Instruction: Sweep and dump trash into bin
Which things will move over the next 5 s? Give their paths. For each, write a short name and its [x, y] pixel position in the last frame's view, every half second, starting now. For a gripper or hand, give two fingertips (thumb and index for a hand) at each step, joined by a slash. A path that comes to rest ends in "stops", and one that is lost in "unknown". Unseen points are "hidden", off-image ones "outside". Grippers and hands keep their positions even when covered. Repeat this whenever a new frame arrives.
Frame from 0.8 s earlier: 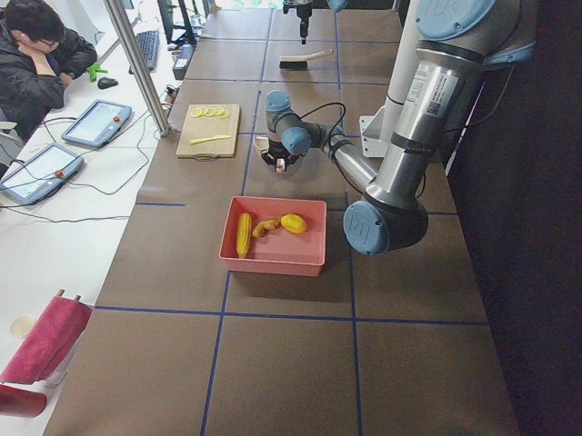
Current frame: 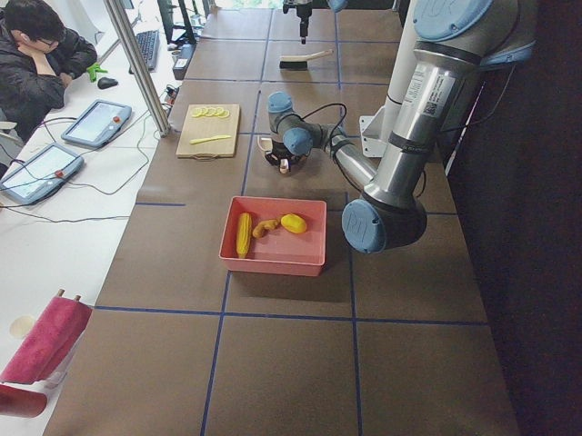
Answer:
robot's left gripper: [281, 171]/[289, 170] [287, 170]/[295, 170] [279, 169]/[293, 169] [275, 160]/[298, 160] [271, 148]/[293, 145] [252, 165]/[274, 156] [238, 208]/[255, 190] [225, 270]/[238, 244] [237, 305]/[246, 274] [244, 306]/[249, 274] [245, 314]/[249, 281]
robot's right gripper: [304, 44]/[307, 37] [304, 44]/[307, 37] [304, 44]/[307, 37] [304, 44]/[306, 36] [302, 42]/[305, 35] [299, 42]/[302, 35] [298, 40]/[300, 34] [294, 34]/[297, 28] [290, 28]/[293, 22] [288, 21]/[290, 14] [290, 16]/[290, 9]

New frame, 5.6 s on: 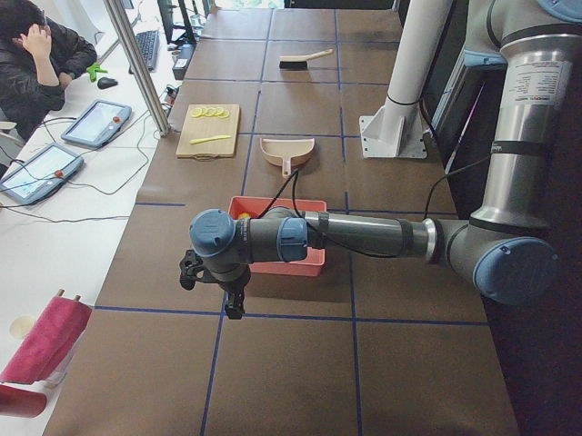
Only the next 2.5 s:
person's hand: [24, 36]/[32, 25] [27, 35]/[35, 23] [31, 34]/[38, 20] [36, 34]/[43, 20] [43, 35]/[50, 25] [50, 35]/[56, 29]
robot's left gripper: [242, 311]/[246, 278] [242, 312]/[247, 278] [244, 313]/[249, 280] [256, 326]/[259, 292] [259, 335]/[261, 301] [258, 335]/[261, 301]

